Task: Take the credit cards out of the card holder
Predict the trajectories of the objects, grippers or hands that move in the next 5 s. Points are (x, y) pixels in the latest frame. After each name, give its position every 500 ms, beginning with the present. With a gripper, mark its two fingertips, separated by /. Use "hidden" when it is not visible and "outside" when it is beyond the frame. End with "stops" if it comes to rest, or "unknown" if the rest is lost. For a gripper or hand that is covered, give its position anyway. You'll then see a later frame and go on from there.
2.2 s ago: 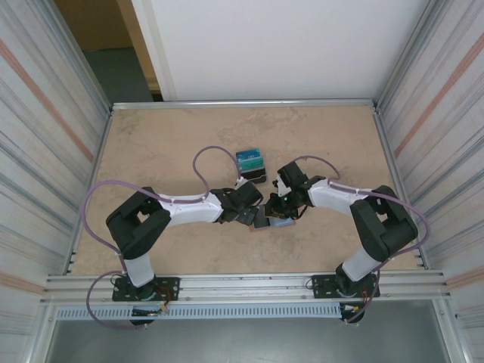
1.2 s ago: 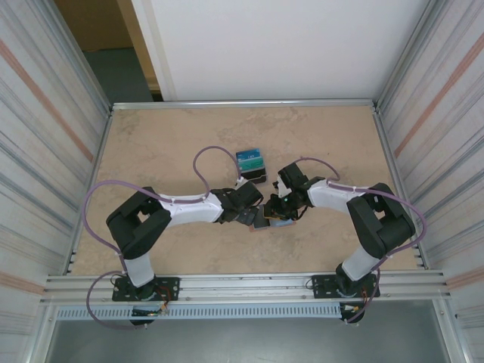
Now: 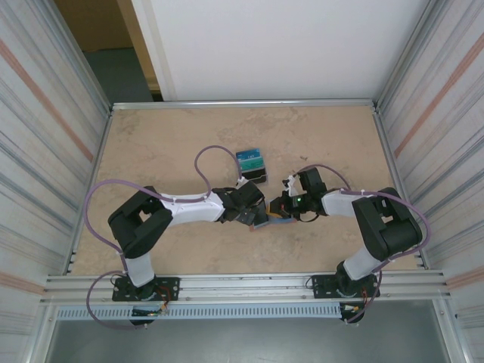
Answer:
black credit card: (260, 213) (267, 210) (269, 211) (270, 212) (270, 213) (271, 213) (276, 207) (269, 208) (258, 212) (250, 212) (246, 207)
robot's left gripper: (226, 199)/(249, 210) (226, 199)/(249, 210) (226, 198)/(249, 210) (242, 190)/(264, 205) (241, 195)/(262, 210) (240, 196)/(262, 211) (230, 201)/(253, 214) (226, 184)/(250, 196) (236, 189)/(245, 209) (248, 211)/(248, 211) (242, 206)/(242, 207)
robot's right gripper: (267, 210)/(267, 211) (275, 207)/(275, 208) (279, 211)/(279, 211) (279, 210)/(279, 210) (275, 208)/(278, 209) (274, 209)/(275, 209) (281, 205)/(281, 205) (275, 204)/(275, 204) (258, 208)/(258, 208) (254, 212)/(254, 212) (263, 195)/(271, 186)

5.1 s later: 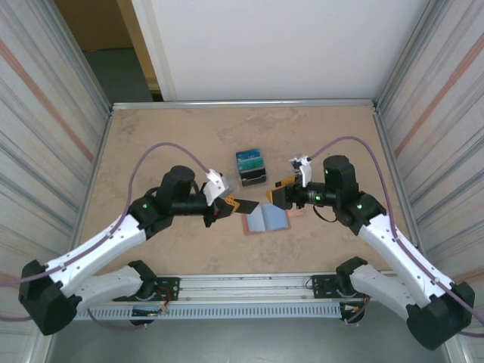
black credit card: (245, 206) (238, 190) (237, 185) (238, 184) (242, 192) (243, 194) (247, 183) (250, 169) (252, 170) stops
robot's left gripper: (238, 203)/(239, 204) (230, 188)/(231, 189) (228, 184)/(228, 184) (231, 184)/(231, 185) (228, 166)/(237, 181) (242, 186)/(244, 191) (238, 173)/(238, 174) (248, 166)/(249, 166) (255, 163)/(255, 164) stops
robot's right gripper: (267, 192)/(276, 184) (250, 198)/(256, 191) (241, 191)/(246, 185) (246, 188)/(246, 187) (251, 195)/(251, 195) (251, 197)/(252, 197) (262, 190)/(275, 182) (285, 183)/(311, 183) (297, 182)/(325, 185) stops

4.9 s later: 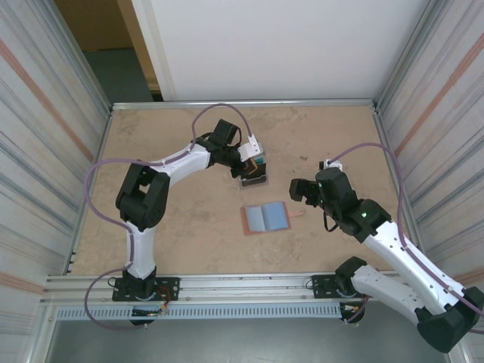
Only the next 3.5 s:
robot's left gripper: (256, 166)/(257, 166) (254, 164)/(257, 171) (243, 152)/(249, 166) (172, 161)/(198, 174) (132, 177)/(161, 178) (140, 174)/(167, 174) (147, 164)/(172, 165) (149, 167)/(174, 169)
robot's right gripper: (297, 182)/(325, 186) (296, 183)/(324, 187) (308, 177)/(337, 182) (327, 178)/(356, 185) (330, 172)/(359, 178) (338, 178)/(365, 185) (334, 178)/(360, 184) (333, 175)/(357, 181)

